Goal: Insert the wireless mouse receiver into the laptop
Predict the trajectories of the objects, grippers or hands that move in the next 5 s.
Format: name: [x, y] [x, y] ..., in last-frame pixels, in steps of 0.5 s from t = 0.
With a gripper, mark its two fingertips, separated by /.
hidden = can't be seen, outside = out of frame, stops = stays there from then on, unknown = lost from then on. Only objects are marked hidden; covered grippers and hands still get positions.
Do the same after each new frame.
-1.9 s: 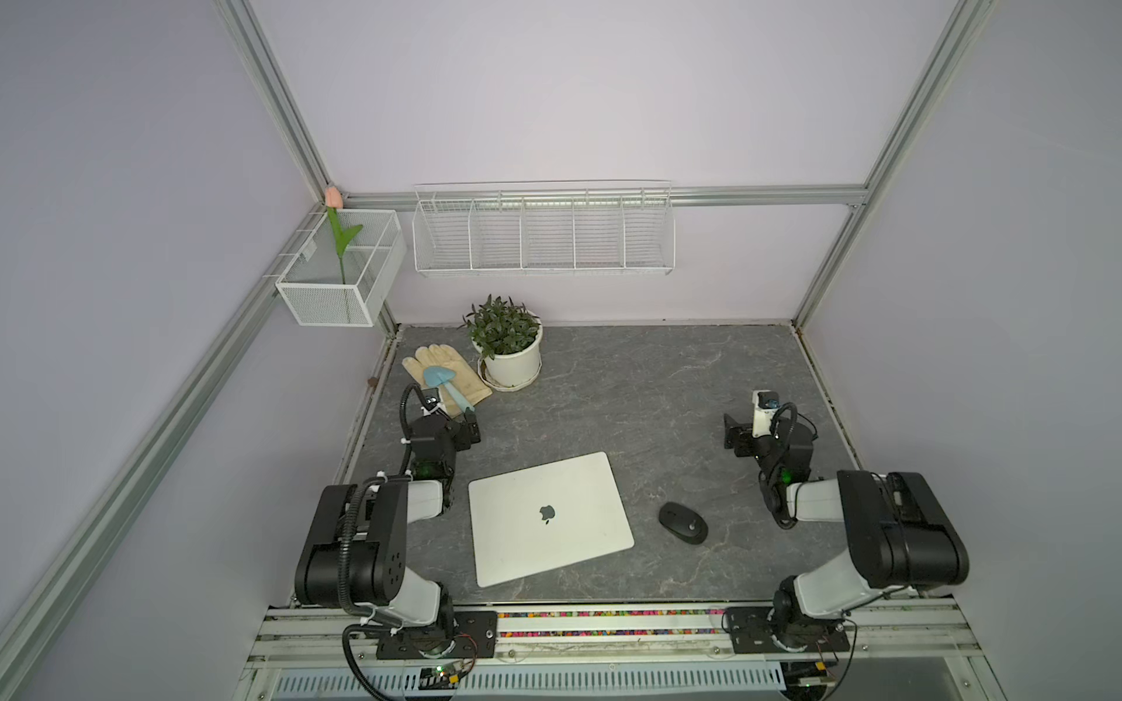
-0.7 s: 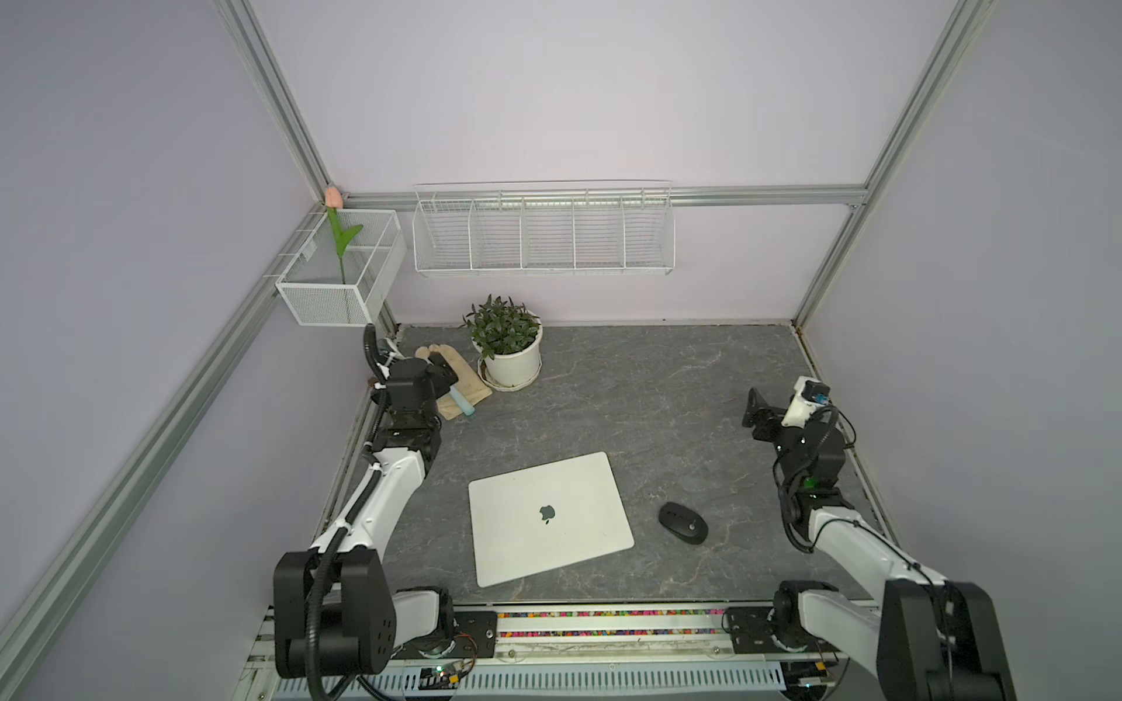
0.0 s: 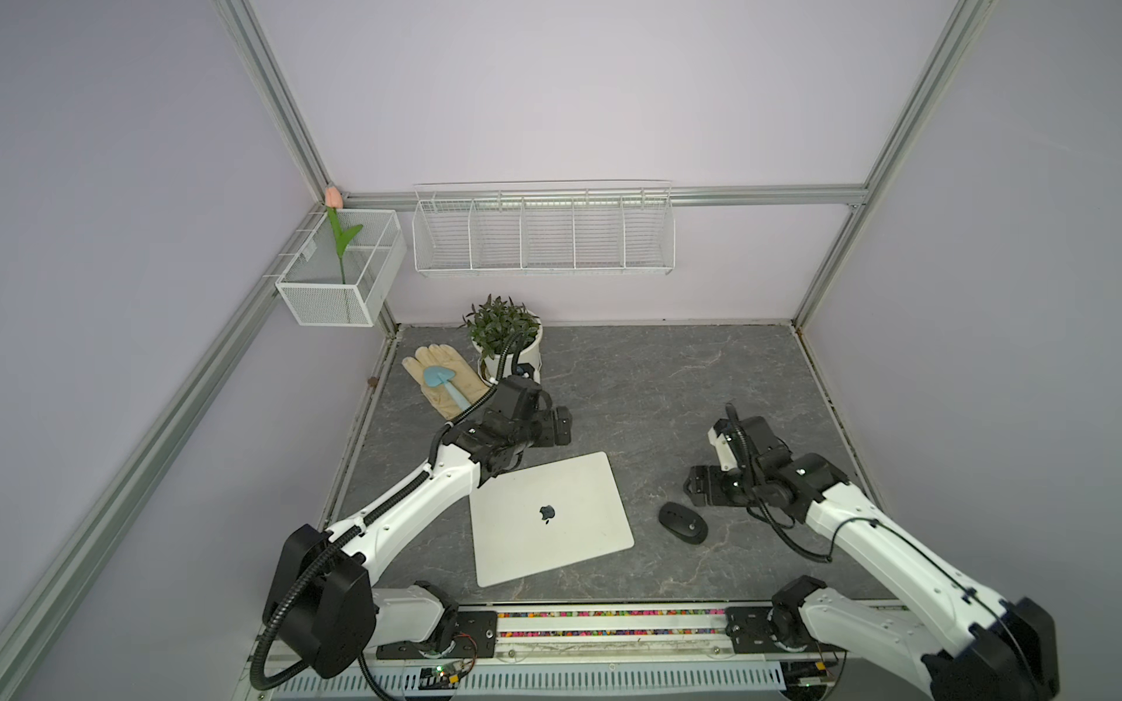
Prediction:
black wireless mouse: [684, 522] [684, 523] [687, 534] [690, 543] [690, 545] [689, 545] [666, 505] [652, 486] stops
robot's left gripper: [525, 420]/[569, 418] [523, 434]/[567, 432] [522, 439]/[566, 436] [521, 442]/[564, 438] [521, 443]/[565, 439] [521, 443]/[565, 438] [520, 443]/[564, 438] [519, 445]/[563, 440] [520, 446]/[563, 440] [516, 454]/[560, 447] [516, 454]/[559, 448]
robot's right gripper: [686, 487]/[725, 488] [672, 512]/[709, 506] [658, 528]/[692, 517] [672, 529]/[709, 518] [685, 550]/[729, 546] [677, 572]/[717, 569] [640, 522]/[677, 521] [640, 491]/[666, 463] [689, 503]/[675, 461] [667, 481]/[647, 444] [662, 494]/[638, 459]

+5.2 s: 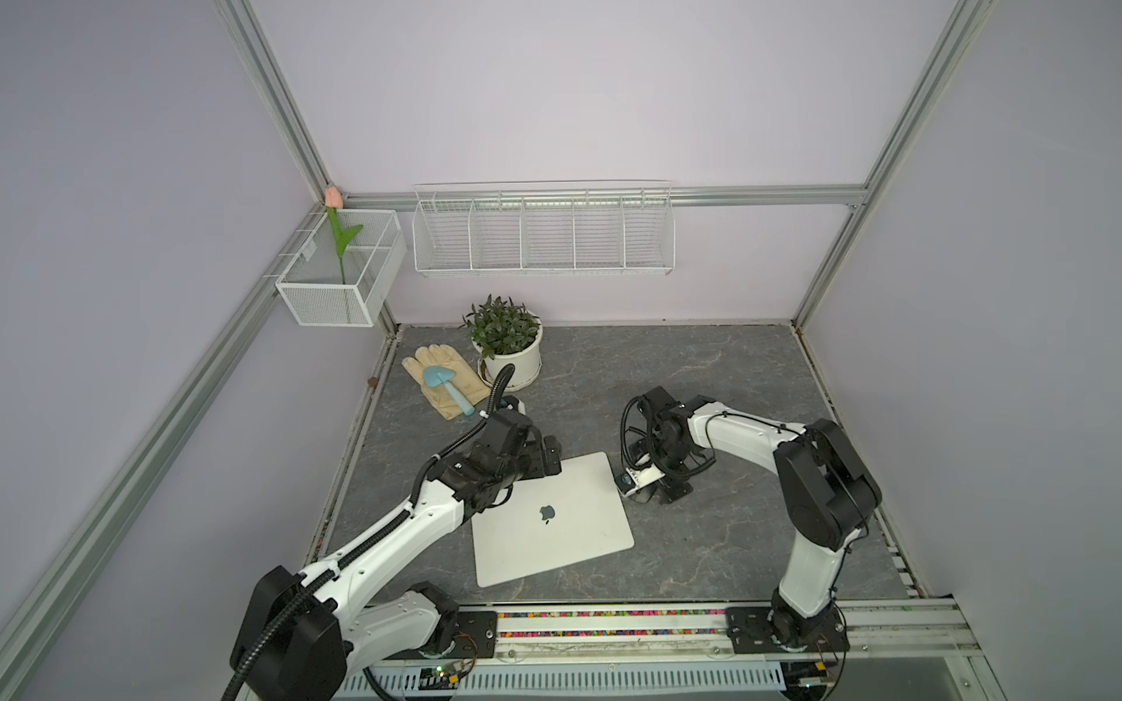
black wireless mouse: [647, 484] [650, 491] [650, 468] [650, 443] [646, 441] [642, 438] [638, 435] [617, 419] [580, 410] stops
robot's left gripper: [516, 455]/[559, 448] [514, 456]/[557, 450] [521, 455]/[564, 449] [576, 429]/[606, 429] [615, 431]/[642, 434] [635, 432]/[653, 433] [642, 432]/[651, 432] [622, 418]/[631, 416] [581, 412]/[586, 402] [590, 416]/[594, 405] [589, 423]/[593, 411]
robot's right gripper: [663, 502]/[638, 466] [662, 502]/[647, 481] [649, 482]/[644, 455] [642, 459]/[651, 430] [636, 453]/[647, 424] [632, 455]/[642, 426] [632, 453]/[643, 425] [634, 459]/[652, 416] [618, 469]/[629, 426] [601, 445]/[615, 418] [595, 431]/[611, 408]

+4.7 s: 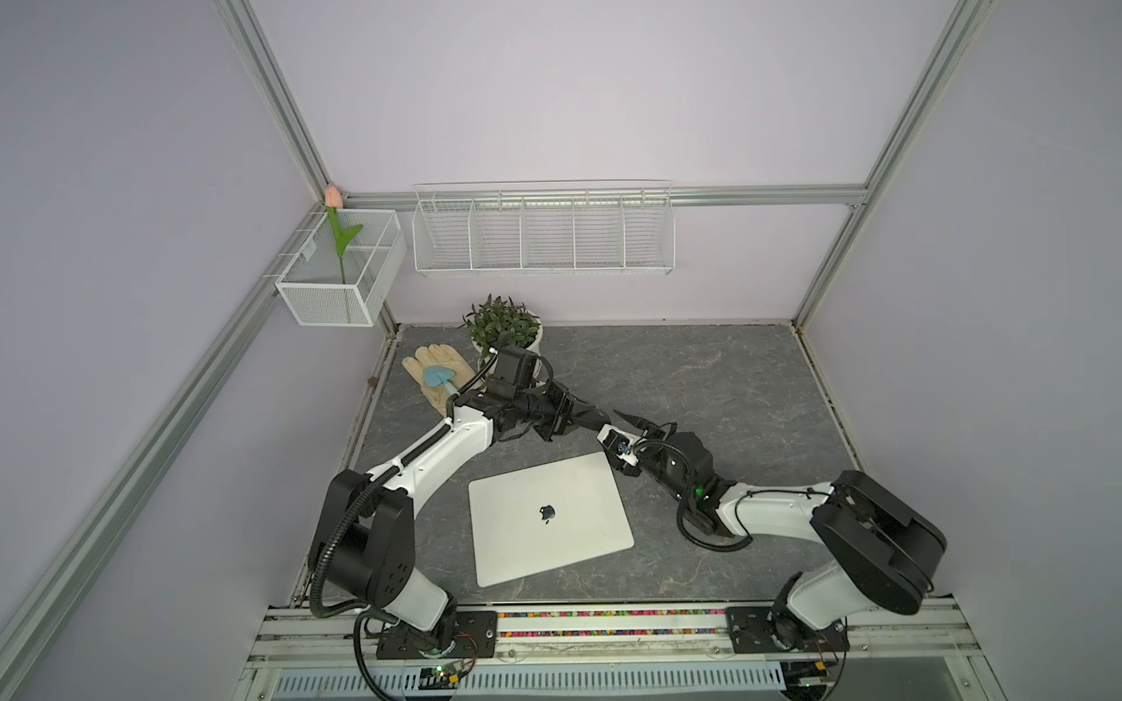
black wireless mouse: [589, 415] [576, 415] [562, 414] [549, 414] [600, 449] [630, 473] [628, 474] [623, 466] [617, 457] [615, 454] [617, 443]
black mouse battery cover: hidden hidden hidden hidden hidden [641, 480] [638, 481] [634, 473] [628, 464] [626, 461] [628, 448]
robot's left gripper: [589, 420]/[593, 408] [590, 423]/[594, 411] [595, 425]/[599, 414] [572, 410]/[592, 373] [568, 429]/[601, 453] [586, 440]/[610, 462] [576, 420]/[599, 432] [605, 439]/[620, 453] [614, 451]/[624, 459] [618, 451]/[622, 455] [620, 443]/[626, 446]
robot's right gripper: [598, 437]/[615, 412] [595, 431]/[608, 410] [596, 429]/[604, 414] [611, 428]/[620, 413] [635, 463]/[639, 455] [638, 488]/[638, 484] [635, 489]/[635, 485] [629, 480]/[630, 476] [624, 468]/[624, 465] [622, 468]/[622, 465] [625, 460]/[632, 447]

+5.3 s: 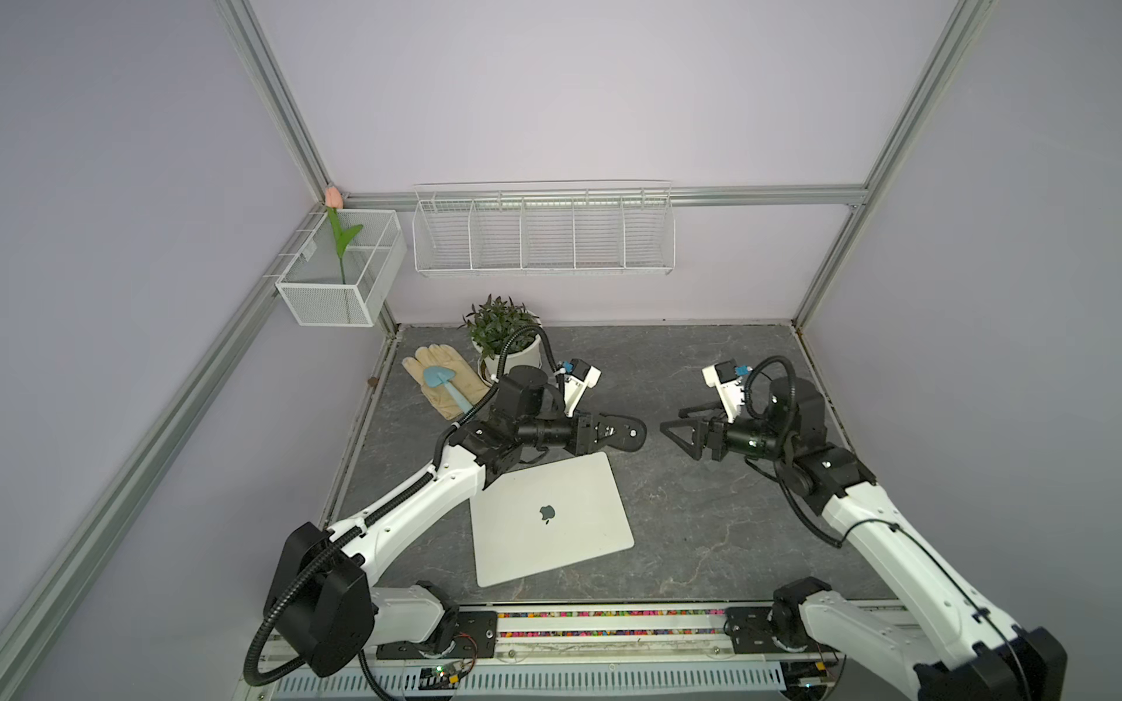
black wireless mouse: [619, 431] [618, 421] [622, 422] [625, 424] [627, 424] [628, 424] [624, 424] [614, 425] [597, 437] [608, 451] [607, 460]
black mouse battery cover: [631, 433] [632, 422] [636, 422] [639, 425] [641, 425] [642, 426] [655, 429] [671, 437] [706, 446] [704, 477] [697, 483]
robot's left gripper: [616, 428]/[623, 431] [615, 414]/[622, 415] [623, 423]/[630, 423] [626, 425]/[633, 425] [625, 425]/[632, 425] [627, 424]/[634, 424] [627, 424]/[634, 424] [612, 421]/[620, 420] [599, 437]/[607, 437] [611, 450]/[620, 452] [606, 458]/[615, 460]
robot's right gripper: [660, 427]/[678, 415] [673, 427]/[692, 421] [647, 433]/[665, 427] [635, 432]/[652, 427] [632, 433]/[647, 427] [634, 432]/[646, 428] [644, 431]/[655, 428] [662, 431]/[665, 430] [698, 434]/[703, 434] [710, 461]/[719, 460] [696, 464]/[716, 462]

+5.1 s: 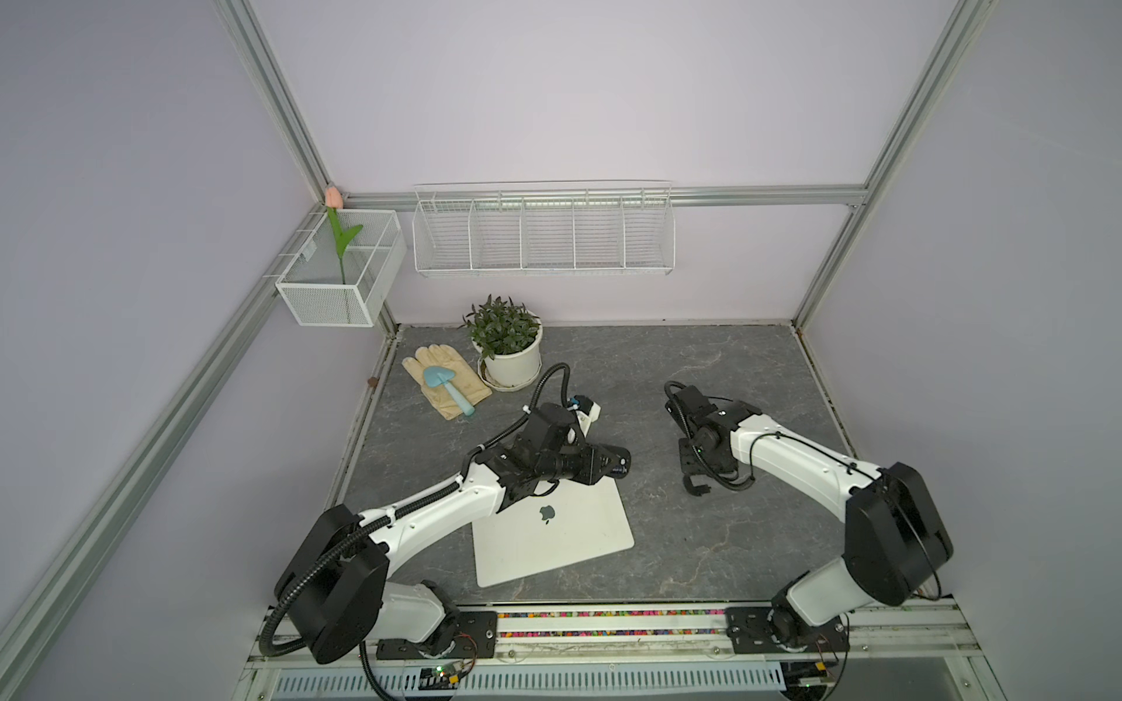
black wireless mouse: [607, 461] [615, 465] [624, 468] stops
robot's left gripper: [606, 458]/[615, 460] [613, 469]/[621, 471] [627, 470]/[635, 470] stops
robot's right gripper: [693, 463]/[716, 462] [681, 432]/[706, 437] [671, 445]/[694, 458] [654, 447]/[673, 465] [635, 455]/[651, 472] [632, 454]/[647, 471] [634, 458]/[647, 474] stops

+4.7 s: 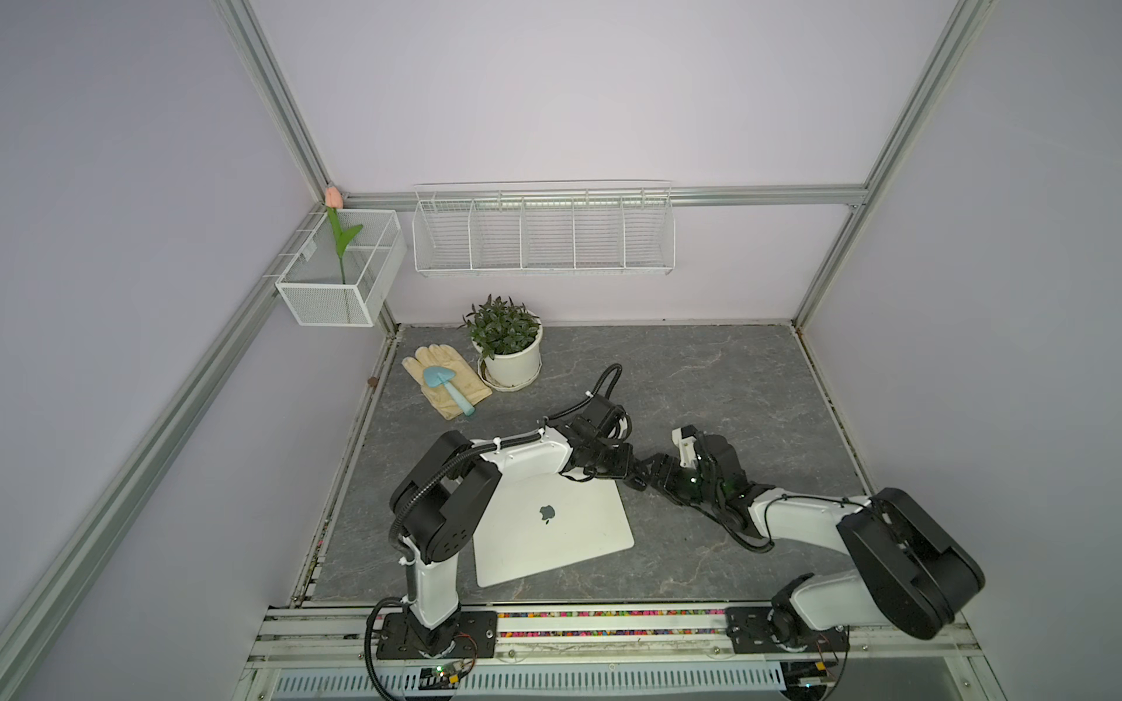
black wireless mouse: [626, 470] [624, 466] [627, 470] [628, 471] [628, 471] [628, 471] [628, 471] [625, 468] [628, 469] [637, 482] [642, 538]
robot's left gripper: [629, 473]/[638, 473] [627, 469]/[637, 469] [629, 473]/[638, 473] [629, 473]/[638, 474] [630, 473]/[639, 474] [630, 473]/[639, 474] [630, 473]/[639, 474] [627, 469]/[636, 470] [628, 470]/[637, 470] [633, 480]/[642, 480] [639, 538]/[648, 539]
robot's right gripper: [632, 467]/[648, 479] [630, 463]/[645, 474] [636, 468]/[651, 479] [636, 468]/[649, 478] [638, 469]/[650, 477] [637, 471]/[650, 479] [637, 470]/[650, 478] [634, 463]/[644, 471] [637, 462]/[646, 472] [659, 442]/[669, 447] [681, 448]/[698, 455]

